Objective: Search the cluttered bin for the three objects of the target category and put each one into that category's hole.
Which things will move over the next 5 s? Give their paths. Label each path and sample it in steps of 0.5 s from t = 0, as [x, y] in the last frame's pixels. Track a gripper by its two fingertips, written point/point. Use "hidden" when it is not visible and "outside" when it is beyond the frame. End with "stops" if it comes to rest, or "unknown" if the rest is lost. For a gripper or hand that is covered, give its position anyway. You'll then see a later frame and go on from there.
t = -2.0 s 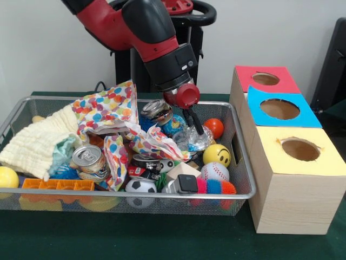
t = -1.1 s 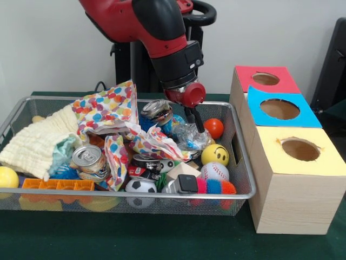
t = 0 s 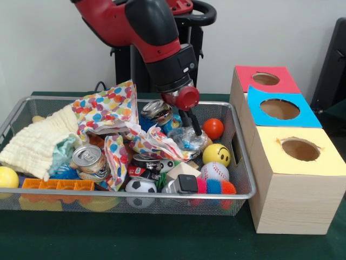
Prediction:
crushed clear plastic bottle: [188, 139] [187, 141] [188, 143] [188, 144] [185, 142] [180, 121] [190, 141] [195, 149] stops
gripper: [198, 132]/[189, 128] [197, 134]/[189, 130] [196, 135]/[191, 133] [197, 135]/[192, 133] [195, 131]/[190, 129] [189, 110]/[184, 109] [182, 100]/[182, 100] [194, 86]/[194, 86] [199, 89]/[199, 89] [193, 113]/[193, 113] [193, 119]/[193, 119]

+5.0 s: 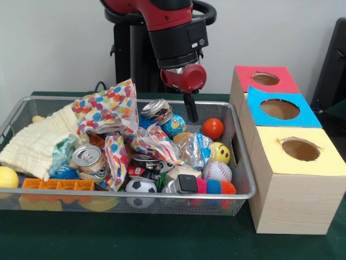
gripper: [192, 119]/[192, 119] [198, 118]/[198, 118] [209, 118]/[208, 118] [218, 120]/[207, 117] [219, 121]/[208, 118] [219, 121]/[207, 118] [218, 122]/[206, 119] [215, 122]/[203, 119] [211, 129]/[199, 125] stops

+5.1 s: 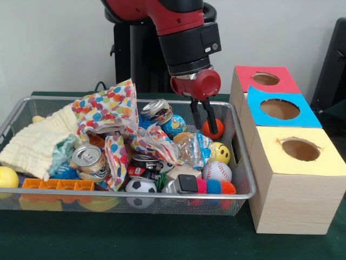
crushed clear plastic bottle: [195, 149] [195, 149] [195, 150] [196, 152] [200, 157] [202, 159] [202, 161] [202, 160] [202, 160] [202, 160] [204, 163]
gripper: [211, 131]/[199, 128] [207, 132]/[196, 128] [203, 136]/[193, 132] [197, 145]/[188, 140] [199, 154]/[190, 148] [198, 154]/[188, 149] [196, 153]/[186, 148] [197, 157]/[187, 152] [198, 156]/[188, 151] [201, 155]/[191, 151] [206, 162]/[195, 158]

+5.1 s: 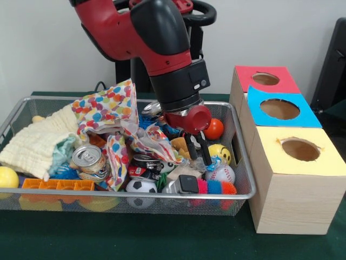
crumpled polka-dot paper: [152, 142] [152, 142] [152, 142] [152, 142] [150, 142] [146, 141] [142, 140] [139, 137] [143, 139] stops
gripper: [206, 162]/[195, 158] [207, 161]/[196, 157] [215, 162]/[203, 157] [220, 156]/[207, 150] [207, 157]/[195, 151] [173, 163]/[164, 154] [165, 161]/[158, 151] [160, 151]/[153, 141] [161, 142]/[153, 131] [163, 141]/[156, 131] [171, 144]/[163, 134]

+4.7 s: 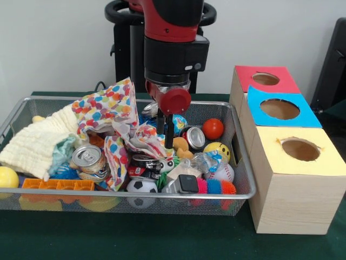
crushed clear plastic bottle: [208, 162] [208, 162] [208, 162] [208, 162] [208, 162] [209, 163] [209, 165] [204, 164] [197, 165] [196, 164] [195, 163]
gray toy with black top: [180, 189] [180, 189] [180, 189] [180, 189] [180, 189] [180, 189] [180, 189] [177, 189] [171, 189] stops
gripper: [165, 143]/[158, 132] [176, 146]/[168, 136] [188, 149]/[179, 139] [193, 159]/[184, 149] [198, 169]/[189, 159] [199, 175]/[190, 165] [199, 181]/[189, 170] [194, 180]/[185, 169] [186, 181]/[178, 170] [186, 179]/[177, 169] [183, 177]/[173, 167]

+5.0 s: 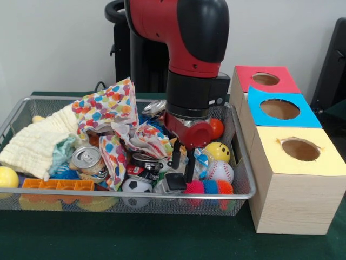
crushed clear plastic bottle: [195, 163] [195, 164] [194, 164] [194, 164] [195, 163] [197, 161] [202, 160] [200, 156] [199, 154] [205, 157] [218, 152]
yellow smiley ball: [217, 154] [217, 154] [217, 154] [217, 154] [217, 154] [217, 154] [217, 154] [217, 154] [216, 154] [215, 148] [215, 146]
gray toy with black top: [169, 188] [168, 188] [168, 188] [168, 188] [169, 188] [169, 186] [167, 181] [164, 180] stops
gripper: [184, 177]/[174, 167] [183, 178]/[173, 168] [184, 180]/[174, 170] [184, 180]/[173, 170] [185, 178]/[174, 168] [185, 174]/[175, 164] [183, 166]/[172, 156] [177, 161]/[166, 152] [176, 161]/[166, 152] [184, 159]/[175, 149] [199, 156]/[190, 146]

